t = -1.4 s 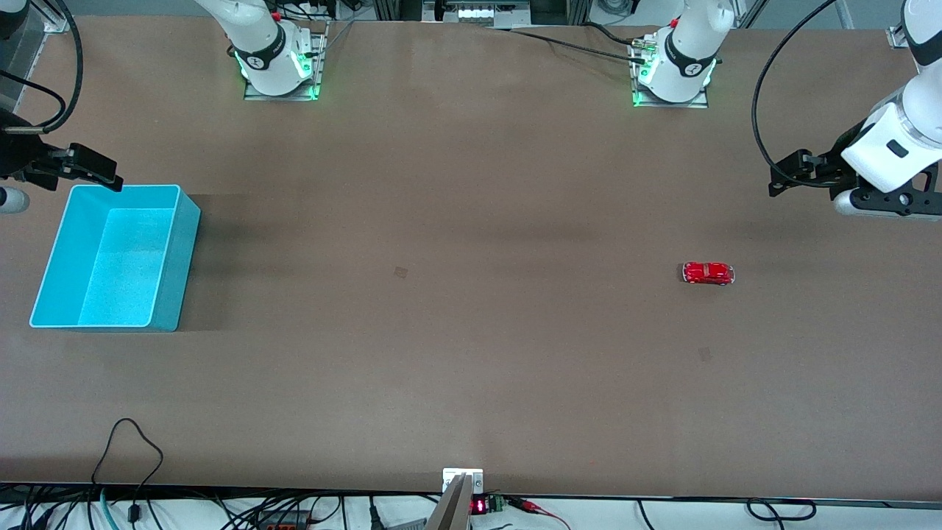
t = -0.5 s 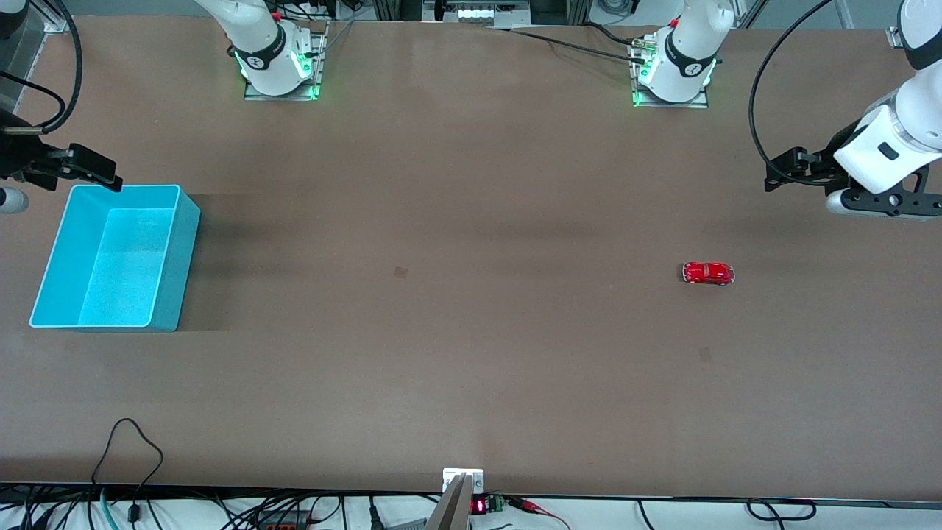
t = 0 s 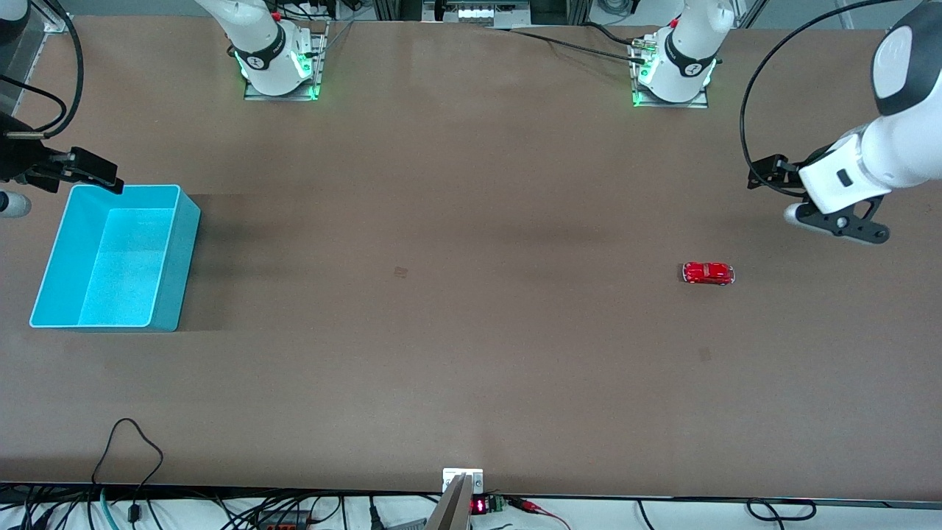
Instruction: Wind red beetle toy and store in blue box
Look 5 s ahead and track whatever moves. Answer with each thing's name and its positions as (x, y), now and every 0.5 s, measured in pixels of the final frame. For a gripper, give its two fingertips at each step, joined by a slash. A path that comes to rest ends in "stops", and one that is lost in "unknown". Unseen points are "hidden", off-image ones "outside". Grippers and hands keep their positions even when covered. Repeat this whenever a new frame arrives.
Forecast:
red beetle toy car: (708, 272) (708, 272) (708, 272) (708, 272) (708, 272) (708, 274) (718, 275) (740, 274) (761, 274) (732, 274) (704, 275)
robot's left gripper: (752, 184)/(802, 198) (746, 228)/(781, 262) (740, 261)/(757, 301) (719, 257)/(728, 295) (714, 258)/(719, 290) (710, 266)/(713, 283) (710, 266)/(713, 283) (742, 265)/(745, 283) (763, 265)/(767, 282) (773, 265)/(777, 282) (773, 255)/(778, 289)

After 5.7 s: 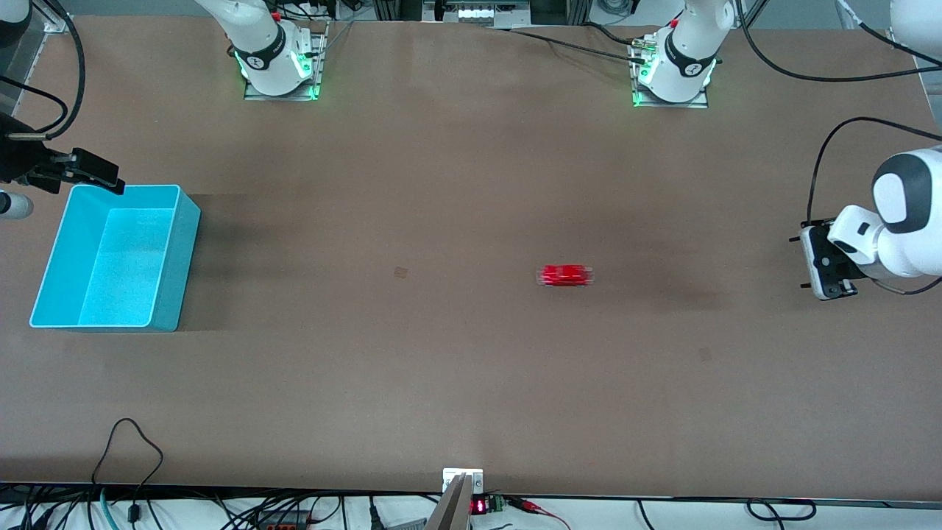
red beetle toy car: (565, 275) (374, 274) (244, 271) (219, 271) stops
robot's left gripper: (793, 241)/(804, 283) (797, 225)/(815, 268) (778, 217)/(800, 260) (761, 214)/(792, 254) (739, 204)/(783, 234) (745, 219)/(801, 236) (755, 208)/(812, 213) (770, 198)/(826, 206) (769, 186)/(827, 195) (770, 177)/(827, 186) (767, 171)/(825, 181)
robot's right gripper: (61, 187)/(119, 189) (61, 188)/(119, 189) (61, 187)/(119, 189) (61, 187)/(119, 189) (70, 191)/(127, 192) (136, 213)/(190, 208) (170, 217)/(216, 202) (187, 235)/(219, 203) (201, 250)/(216, 212) (209, 261)/(216, 224) (209, 277)/(215, 242)

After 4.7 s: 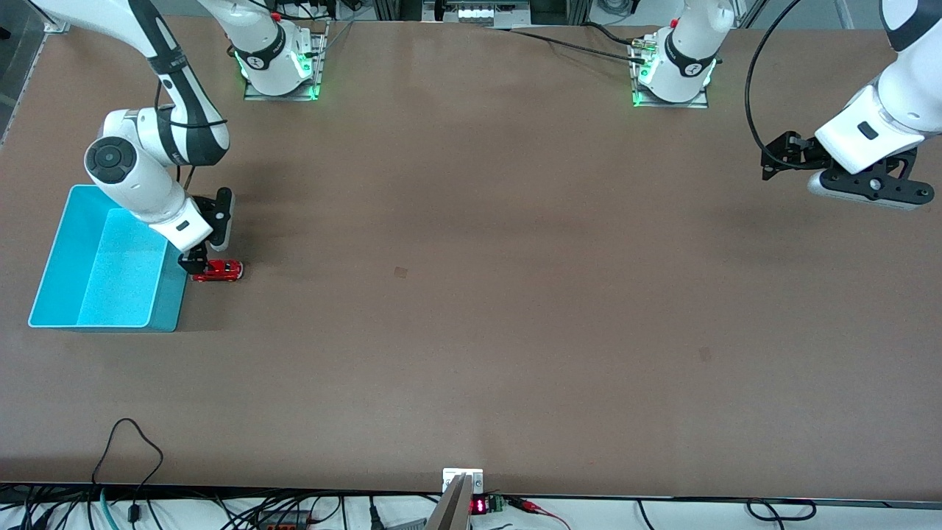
red beetle toy car: (218, 271) (218, 271) (219, 269) (207, 265) (183, 261) (159, 256) (135, 251) (121, 247) (145, 244) stops
robot's left gripper: (767, 175)/(825, 184) (773, 169)/(832, 179) (780, 160)/(840, 169) (792, 157)/(852, 165) (805, 155)/(865, 161) (800, 154)/(860, 160) (802, 155)/(862, 161) (802, 155)/(863, 161) (793, 155)/(853, 163) (783, 154)/(844, 163) (783, 154)/(844, 163)
robot's right gripper: (208, 269)/(214, 233) (213, 280)/(219, 245) (213, 280)/(220, 247) (214, 275)/(218, 259) (209, 279)/(220, 263) (153, 265)/(175, 256) (97, 242)/(118, 239) (111, 250)/(131, 249) (136, 246)/(154, 246) (131, 245)/(157, 244) (93, 253)/(135, 251)

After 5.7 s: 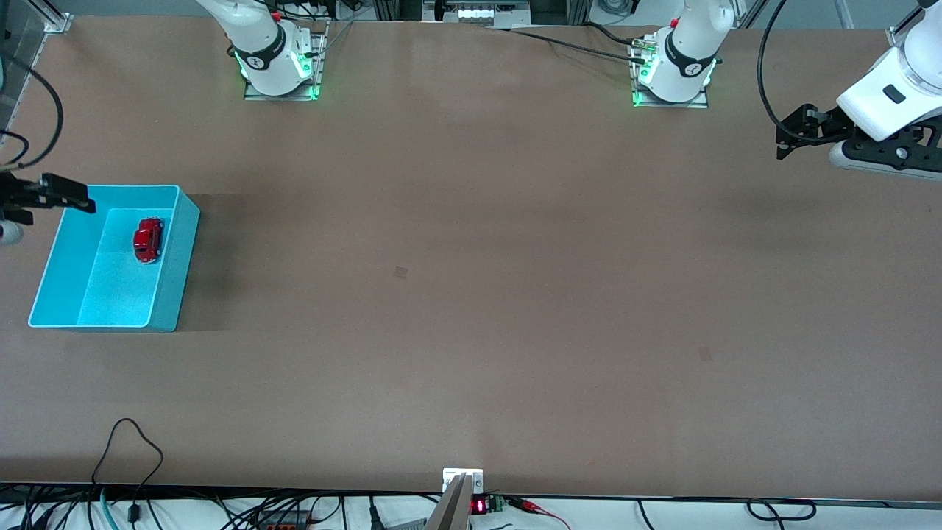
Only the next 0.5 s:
robot's right gripper: (35, 220)/(92, 209) (20, 188)/(83, 177)

